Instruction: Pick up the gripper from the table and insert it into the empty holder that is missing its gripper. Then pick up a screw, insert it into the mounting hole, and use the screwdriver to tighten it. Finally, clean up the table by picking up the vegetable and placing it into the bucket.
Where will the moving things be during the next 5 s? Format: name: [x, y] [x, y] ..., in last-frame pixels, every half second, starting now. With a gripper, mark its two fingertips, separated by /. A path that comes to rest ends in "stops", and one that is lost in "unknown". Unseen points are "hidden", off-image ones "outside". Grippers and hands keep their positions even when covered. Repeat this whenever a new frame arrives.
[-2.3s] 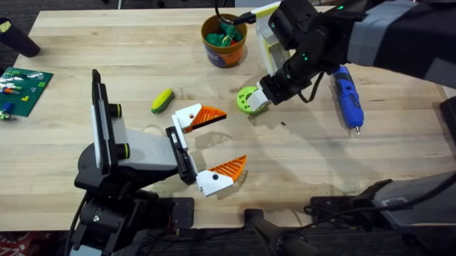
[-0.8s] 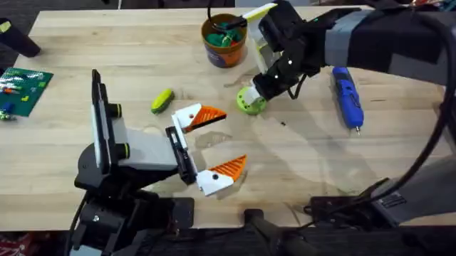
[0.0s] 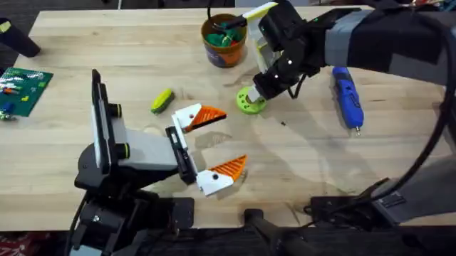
robot's right gripper: [256, 96]/[263, 91] [260, 93]/[260, 93] [262, 93]/[262, 93] [261, 76]/[261, 76] [239, 58]/[239, 58] [213, 77]/[213, 77] [194, 100]/[194, 100] [189, 105]/[189, 105] [193, 107]/[193, 107] stops

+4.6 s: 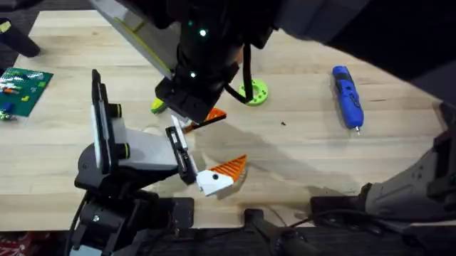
small black screw: hidden hidden hidden hidden hidden hidden hidden hidden [179, 107] [165, 102] [147, 98]
robot's right gripper: [189, 107]/[189, 107] [192, 108]/[192, 108] [192, 112]/[192, 112] [185, 121]/[201, 100] [184, 123]/[210, 88] stops

